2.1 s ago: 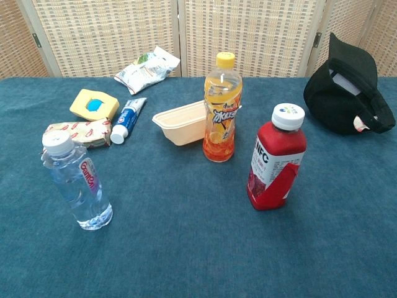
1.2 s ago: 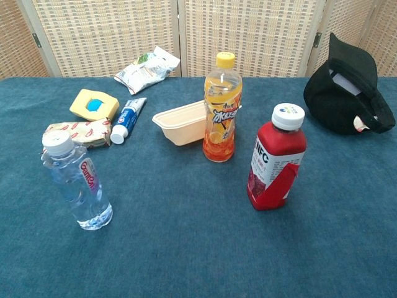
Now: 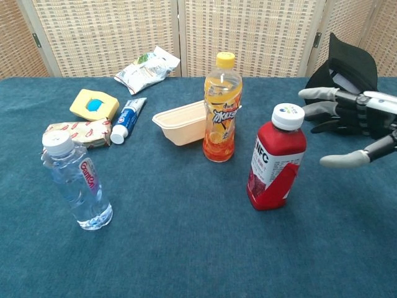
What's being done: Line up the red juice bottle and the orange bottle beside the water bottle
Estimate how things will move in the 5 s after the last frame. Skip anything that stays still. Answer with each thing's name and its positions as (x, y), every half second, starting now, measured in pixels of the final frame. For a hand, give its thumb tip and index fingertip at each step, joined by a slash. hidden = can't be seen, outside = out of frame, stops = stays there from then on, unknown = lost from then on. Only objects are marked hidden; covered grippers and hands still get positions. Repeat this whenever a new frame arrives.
red juice bottle: (275, 160) (275, 160) (275, 159) (264, 152) (224, 153) (178, 170) (158, 175) (154, 177) stops
five-fingered robot hand: (321, 161)/(300, 94) (285, 174)/(264, 110) (271, 173)/(252, 130) (253, 165)/(238, 134) (212, 170)/(196, 136) (162, 189)/(148, 154) (147, 196)/(131, 148) (166, 187)/(141, 110) (217, 144)/(191, 53) (269, 98)/(257, 12) (243, 107)/(236, 46)

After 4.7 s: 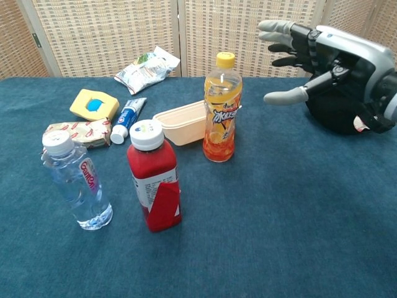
orange bottle with yellow cap: (221, 110) (221, 110) (221, 110) (221, 111) (236, 110) (246, 126) (246, 156) (241, 164) (237, 168) stops
five-fingered robot hand: (265, 99)/(259, 25) (229, 112)/(220, 59) (212, 120)/(209, 77) (207, 116)/(207, 88) (222, 113)/(217, 88) (231, 130)/(222, 106) (232, 163)/(219, 136) (231, 174)/(211, 139) (233, 178)/(206, 122) (254, 166)/(219, 92) (323, 140)/(289, 67)

